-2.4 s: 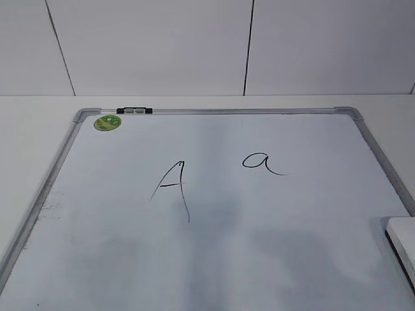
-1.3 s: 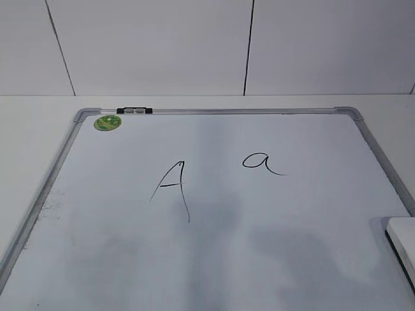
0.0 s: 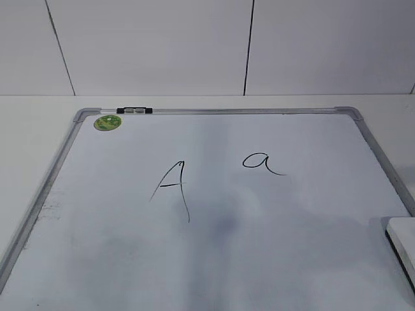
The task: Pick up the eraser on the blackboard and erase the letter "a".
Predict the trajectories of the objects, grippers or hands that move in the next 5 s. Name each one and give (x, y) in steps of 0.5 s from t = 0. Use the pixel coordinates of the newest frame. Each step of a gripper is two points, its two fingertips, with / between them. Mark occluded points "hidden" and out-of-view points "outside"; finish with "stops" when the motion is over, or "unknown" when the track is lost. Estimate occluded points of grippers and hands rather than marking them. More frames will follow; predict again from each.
white board eraser: (414, 258) (414, 258) (414, 258) (414, 258) (414, 258) (414, 258) (414, 258) (414, 258) (414, 257) (414, 240) hidden
right gripper: outside outside outside outside outside outside (401, 266)/(414, 262) (402, 268)/(414, 264) (402, 267)/(414, 263) (403, 250)/(414, 247) outside

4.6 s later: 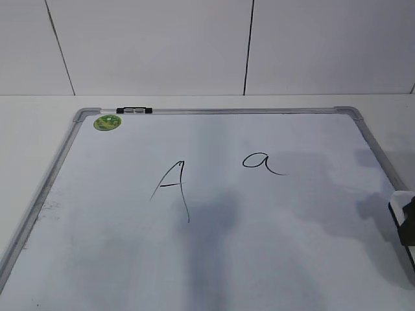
left gripper: outside outside outside outside outside outside outside (5, 192)/(0, 197) (24, 190)/(1, 195) (32, 205)/(9, 210) (35, 210)/(15, 216)

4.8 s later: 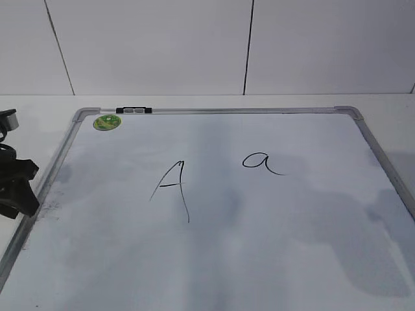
white board eraser: hidden hidden hidden hidden hidden (414, 207) (411, 187) (340, 168) (308, 165) (291, 166) (263, 173)
left gripper: (36, 211)/(14, 216) (35, 210)/(16, 215) (36, 209)/(16, 214) (39, 214)/(21, 219) stops
right gripper: outside outside outside outside outside outside (385, 174)/(414, 166) (314, 165)/(361, 155) (286, 166)/(326, 153) (270, 167)/(308, 154) (243, 176)/(280, 159)

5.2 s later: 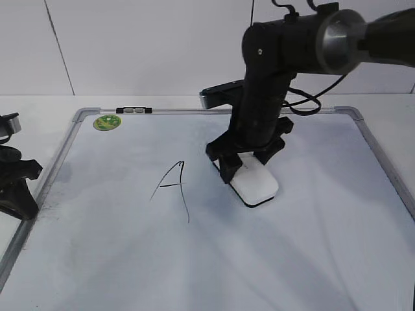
white board eraser: (245, 178) (261, 170) (277, 163) (283, 155) (276, 144) (270, 133) (319, 148) (376, 171) (398, 172) (392, 169) (387, 177)
right gripper: (226, 181)/(262, 163) (242, 173)/(278, 157) (258, 165)/(293, 151) (263, 156)/(300, 142) (256, 146)/(294, 129) (249, 136)/(288, 117) (297, 150)/(339, 135) (352, 173)/(399, 163) (373, 172)/(414, 165) (368, 168)/(414, 161) (364, 177)/(412, 171)

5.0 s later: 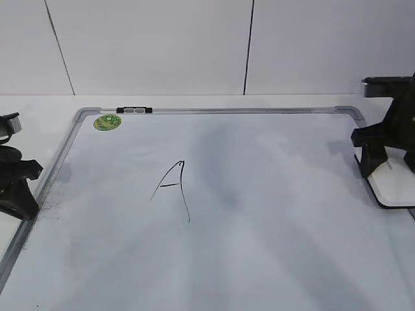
left gripper: (35, 214)/(23, 218) (35, 214)/(23, 218) (37, 206)/(22, 210) (42, 185)/(20, 190) (34, 144)/(6, 149) outside outside outside outside outside outside
right gripper: (364, 176)/(412, 170) (360, 171)/(407, 167) (360, 143)/(406, 141) (366, 110)/(410, 110) (388, 69)/(414, 70) (414, 113)/(414, 115) outside outside outside outside outside

